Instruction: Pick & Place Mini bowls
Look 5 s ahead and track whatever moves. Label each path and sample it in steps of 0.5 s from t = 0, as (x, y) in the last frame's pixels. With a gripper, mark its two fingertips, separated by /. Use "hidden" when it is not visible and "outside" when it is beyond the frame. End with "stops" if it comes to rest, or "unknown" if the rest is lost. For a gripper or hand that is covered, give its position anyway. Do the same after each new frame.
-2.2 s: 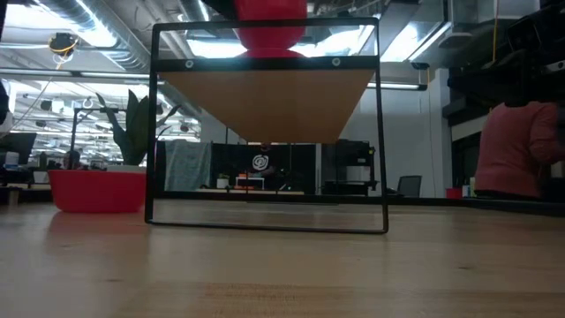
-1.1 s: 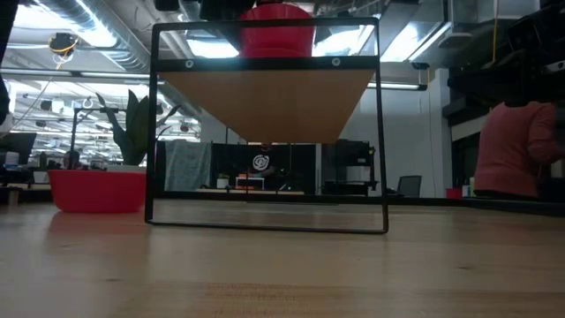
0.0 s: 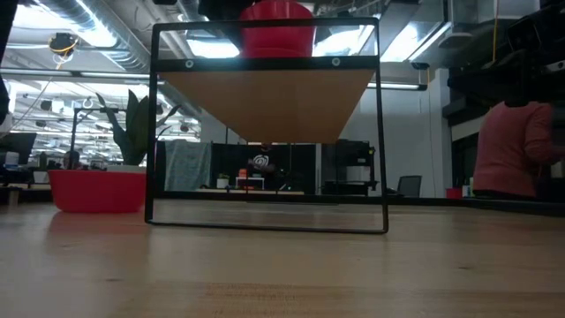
red mini bowl: (276, 35) (275, 37) (274, 44) (274, 49) (274, 55) (274, 60) stops
robot's left gripper: (238, 45)/(238, 45) (238, 45)/(235, 45) (241, 45)/(231, 44) (242, 47)/(233, 47) (245, 47)/(233, 48) (249, 48)/(229, 49) (227, 42)/(213, 41) (224, 31)/(223, 31) (266, 24)/(266, 24) (265, 41)/(265, 41) (251, 52)/(251, 52)

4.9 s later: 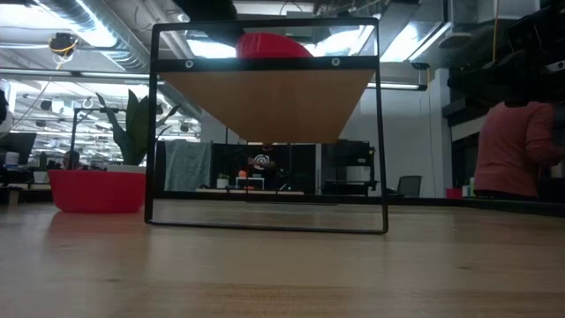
robot's left gripper: (253, 51)/(253, 51) (250, 48)/(250, 48) (250, 47)/(250, 47) (248, 58)/(248, 58) (245, 49)/(245, 49) (181, 71)/(181, 71) (138, 116)/(133, 113) (108, 121)/(86, 113) (70, 107)/(41, 95) (43, 145)/(2, 142) (85, 147)/(45, 147)

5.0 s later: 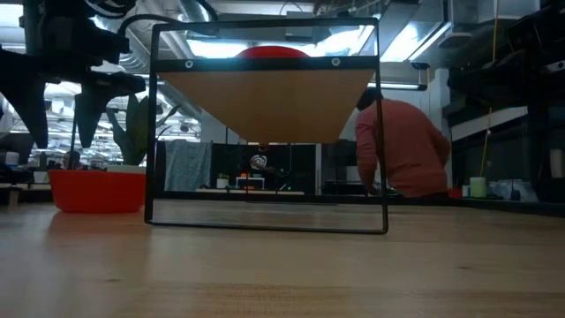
red mini bowl: (99, 191) (99, 191) (99, 191) (99, 191) (99, 191) (106, 190) (109, 190) (116, 174) (144, 116) (182, 47) (222, 3)
robot's left gripper: (85, 147)/(45, 147) (66, 158)/(24, 161) (79, 173)/(40, 179) (82, 183)/(44, 189) (80, 184)/(44, 190) (73, 184)/(51, 188) (58, 182)/(56, 182) (70, 167)/(70, 167) (103, 112)/(103, 112) (144, 38)/(144, 38) outside

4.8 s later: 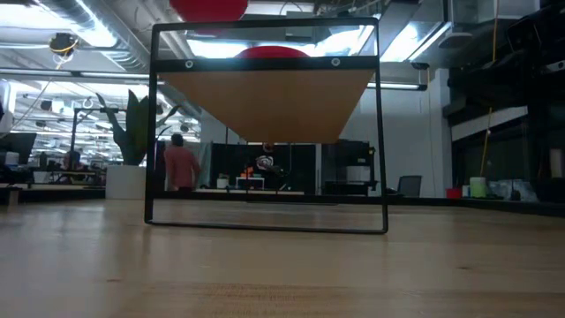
red mini bowl: (208, 4) (242, 4) (266, 15) (272, 22) (274, 32) (276, 42) (277, 50) (276, 54) (275, 58) (275, 59) (273, 67)
robot's left gripper: outside outside (235, 16)/(235, 16) (242, 9)/(241, 9) (247, 12)/(247, 12) (243, 34)/(243, 34) (236, 43)/(236, 43) (237, 45)/(234, 45) (241, 46)/(233, 47) (246, 40)/(231, 41) (239, 36)/(227, 38)

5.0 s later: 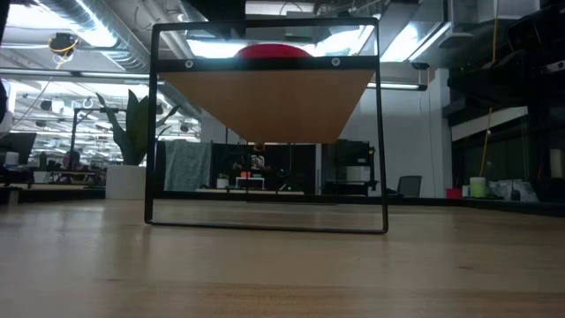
robot's left gripper: (239, 36)/(227, 38) (225, 4)/(224, 4) outside outside outside outside outside outside outside outside outside

